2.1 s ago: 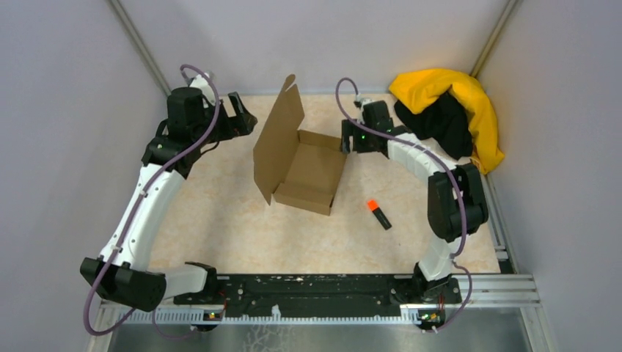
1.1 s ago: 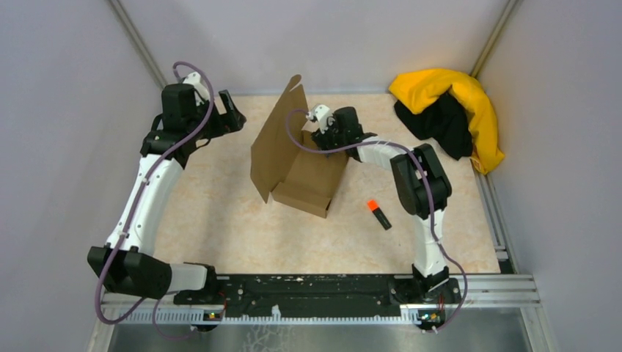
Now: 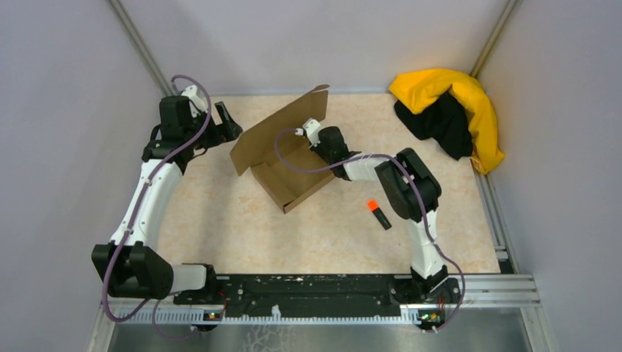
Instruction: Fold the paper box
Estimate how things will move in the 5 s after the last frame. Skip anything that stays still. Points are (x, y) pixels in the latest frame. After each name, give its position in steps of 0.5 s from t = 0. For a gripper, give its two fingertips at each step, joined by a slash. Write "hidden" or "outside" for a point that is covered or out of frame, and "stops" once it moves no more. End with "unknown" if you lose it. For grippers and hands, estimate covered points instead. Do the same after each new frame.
brown cardboard box: (289, 150) (286, 150) (287, 151) (286, 155) (286, 155) (287, 154) (289, 152) (288, 151) (290, 147) (299, 145) (305, 145)
robot's left gripper: (216, 136)/(240, 129) (215, 136)/(239, 128) (216, 136)/(239, 128) (216, 136)/(239, 128) (216, 135)/(239, 128) (216, 135)/(239, 128) (216, 136)/(239, 128) (210, 137)/(234, 129) (199, 144)/(224, 135) (209, 158)/(232, 149) (252, 176)/(273, 171)
robot's right gripper: (326, 148)/(329, 145) (326, 147)/(329, 144) (326, 156)/(336, 146) (319, 153)/(331, 145) (309, 143)/(319, 136) (317, 141)/(321, 139) (315, 147)/(330, 138) (321, 151)/(337, 142) (327, 161)/(336, 156) (344, 162)/(345, 162) (344, 169)/(352, 168)

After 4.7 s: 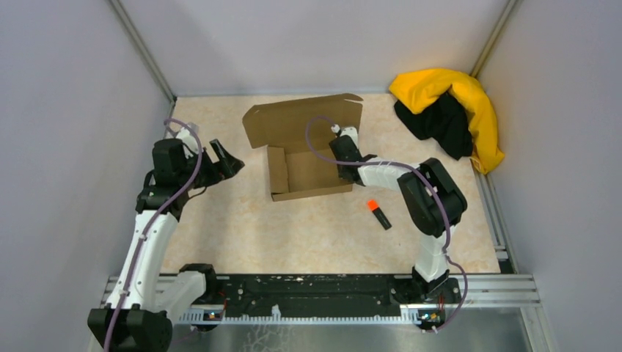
robot's left gripper: (222, 171)/(243, 163) (255, 175)/(277, 170) (263, 169)/(280, 166) (264, 169)/(269, 169) (265, 167)/(265, 167) (262, 164)/(262, 164) (259, 164)/(265, 164) (257, 159)/(273, 160) (259, 149)/(268, 149) (260, 151)/(272, 152) (254, 148)/(277, 149)

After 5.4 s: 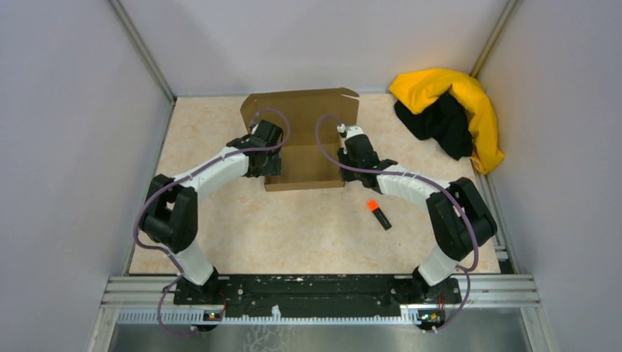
black marker with orange cap: (379, 215) (379, 215) (379, 215) (379, 215) (379, 215) (376, 214) (371, 206) (323, 164) (320, 171) stops
robot's left gripper: (251, 173)/(273, 172) (256, 187)/(269, 186) (260, 187)/(272, 186) (260, 172)/(283, 170) (263, 164)/(288, 162) (265, 164)/(290, 163) (256, 167)/(282, 165) (243, 153)/(271, 149) (233, 145)/(260, 141) (216, 120)/(244, 117) (218, 116)/(245, 120)
robot's right gripper: (342, 171)/(347, 170) (341, 174)/(346, 173) (342, 176)/(347, 175) (348, 171)/(366, 167) (365, 200)/(385, 197) (370, 209)/(381, 208) (369, 201)/(373, 200) (317, 153)/(321, 152) (307, 158)/(328, 150) (333, 112)/(356, 98) (338, 106)/(355, 92)

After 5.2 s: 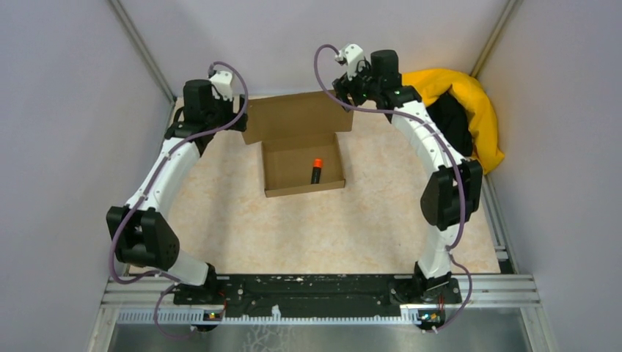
robot's left gripper: (220, 111)/(246, 117) (225, 108)/(245, 114) (232, 108)/(246, 112) (237, 109)/(247, 111) (240, 109)/(246, 111) (241, 109)/(246, 111) (242, 109)/(246, 109) (244, 108)/(246, 109) (244, 107)/(247, 108) (247, 107)/(249, 107) (252, 107)/(252, 107)
robot's right gripper: (337, 99)/(351, 85) (341, 102)/(350, 93) (341, 103)/(346, 99) (341, 103)/(344, 100) (340, 103)/(343, 100) (338, 102)/(342, 98) (338, 102)/(342, 98) (340, 104)/(346, 99) (341, 99)/(346, 94) (343, 101)/(346, 98) (343, 100)/(344, 100)

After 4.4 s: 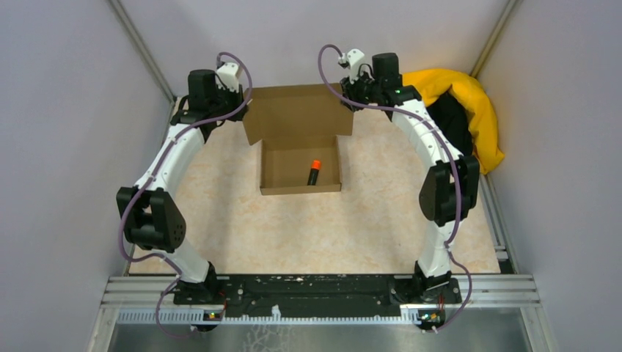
brown cardboard box: (298, 137) (299, 137) (302, 134) (304, 138) (308, 144) (310, 147) (310, 152) (310, 157) (308, 162) stops
robot's left gripper: (246, 107)/(248, 108) (251, 107)/(251, 108) (256, 106)/(256, 106) (259, 109)/(259, 109) (265, 116)/(265, 116) (266, 121)/(266, 121) (268, 124)/(268, 124) (266, 135)/(266, 135) (267, 148)/(267, 148) (266, 173)/(266, 173) (268, 188)/(269, 188)
robot's right gripper: (342, 102)/(346, 98) (343, 100)/(344, 99) (343, 100)/(343, 100) (343, 103)/(343, 103) (346, 107)/(346, 107) (345, 111)/(345, 111) (346, 117)/(347, 117) (345, 125)/(346, 125) (346, 140)/(346, 140) (345, 165)/(345, 165) (343, 185)/(346, 184)

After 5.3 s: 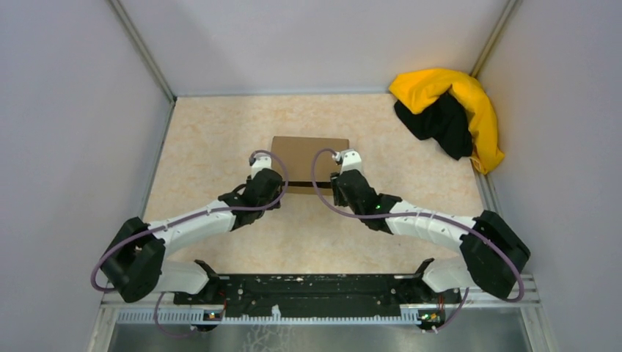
robot's left gripper: (266, 196)/(277, 195) (263, 195)/(277, 195) (257, 188)/(271, 187) (273, 159)/(274, 159) (275, 177)/(276, 177) (268, 163)/(273, 163) (264, 177)/(273, 176) (247, 175)/(269, 170) (262, 174)/(280, 172) stops
robot's right gripper: (335, 188)/(345, 185) (339, 183)/(356, 179) (331, 153)/(343, 150) (328, 160)/(334, 158) (339, 178)/(345, 177) (333, 167)/(340, 166) (333, 178)/(342, 176) (343, 176)/(363, 176) (333, 174)/(346, 175) stops

